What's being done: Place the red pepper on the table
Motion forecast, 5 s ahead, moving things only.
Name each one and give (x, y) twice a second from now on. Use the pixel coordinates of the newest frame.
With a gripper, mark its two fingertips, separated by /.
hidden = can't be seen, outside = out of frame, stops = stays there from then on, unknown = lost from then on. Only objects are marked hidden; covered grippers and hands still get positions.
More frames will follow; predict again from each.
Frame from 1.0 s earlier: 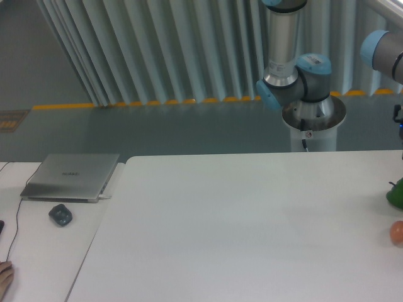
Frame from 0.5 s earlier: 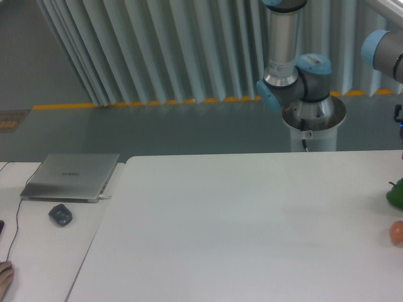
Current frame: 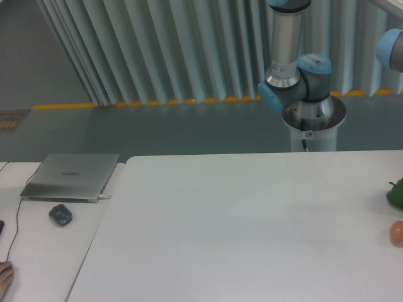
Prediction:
gripper: outside outside outside outside outside outside outside outside outside (369, 212)/(365, 210) (314, 243)/(310, 241)

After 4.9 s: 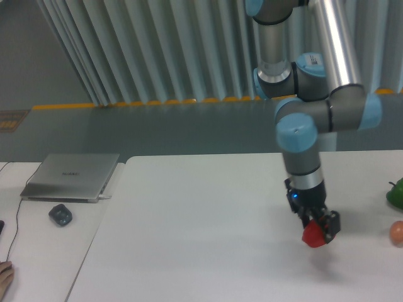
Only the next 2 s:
red bell pepper: (315, 232) (315, 237) (315, 243) stops
gripper: (321, 239)/(318, 236) (315, 247)/(310, 244) (325, 251)/(300, 234) (333, 233)/(309, 216) (384, 214)/(362, 189)

